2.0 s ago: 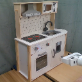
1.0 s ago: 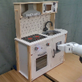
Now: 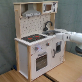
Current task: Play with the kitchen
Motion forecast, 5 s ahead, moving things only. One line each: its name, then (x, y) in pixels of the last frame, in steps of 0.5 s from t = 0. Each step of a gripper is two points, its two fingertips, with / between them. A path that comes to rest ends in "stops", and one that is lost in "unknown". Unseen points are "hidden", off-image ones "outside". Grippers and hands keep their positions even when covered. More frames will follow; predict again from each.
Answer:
white robot gripper: (57, 35)/(62, 34) (55, 31)/(61, 30) (54, 28)/(59, 27) (52, 26)/(57, 24) (49, 23)/(55, 22) (47, 21)/(52, 20) (46, 18)/(51, 17) (46, 16)/(51, 15) (46, 14)/(50, 13) (45, 12)/(50, 11) (45, 11)/(49, 10)

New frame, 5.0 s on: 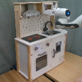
white toy microwave door: (50, 7) (50, 7) (50, 7) (50, 7) (51, 8) (52, 8) stops
white robot gripper: (45, 11)/(49, 10) (43, 10)/(47, 9) (44, 10)/(47, 9) (45, 10)/(48, 9) (46, 9)/(48, 9) (48, 9)/(49, 9) (49, 9)/(50, 9) (50, 9)/(51, 9) (49, 9)/(52, 8) (49, 4)/(51, 4) (48, 2)/(51, 2)

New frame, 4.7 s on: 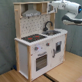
white robot gripper: (49, 3)/(51, 2) (48, 2)/(50, 1) (47, 1)/(49, 1) (45, 1)/(48, 0) (44, 1)/(47, 0) (43, 1)/(46, 0) (42, 1)/(45, 0) (41, 1)/(45, 1) (41, 1)/(44, 1) (42, 1)/(45, 1) (42, 1)/(45, 1)

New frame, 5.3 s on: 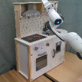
white robot gripper: (42, 1)/(45, 1) (41, 2)/(44, 2) (41, 2)/(43, 3) (40, 3)/(42, 4) (39, 4)/(42, 5) (39, 5)/(42, 6) (40, 4)/(42, 6) (42, 4)/(44, 6) (44, 4)/(45, 6) (48, 3)/(49, 5) (52, 3)/(53, 5)

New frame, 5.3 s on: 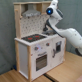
white robot gripper: (55, 3)/(56, 5) (58, 3)/(58, 5) (61, 4)/(61, 6) (61, 4)/(62, 6) (60, 4)/(60, 7) (57, 5)/(57, 7) (51, 6)/(52, 8) (47, 9)/(48, 11) (43, 12)/(45, 14) (39, 19)/(42, 21) (36, 25)/(39, 28)

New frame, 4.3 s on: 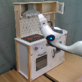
white robot gripper: (40, 16)/(43, 19) (37, 23)/(40, 26) (35, 29)/(38, 32) (33, 34)/(37, 38) (34, 38)/(37, 42) (35, 41)/(38, 46) (35, 43)/(38, 48) (36, 44)/(38, 49) (37, 45)/(40, 49) (38, 45)/(40, 50) (37, 46)/(40, 51)

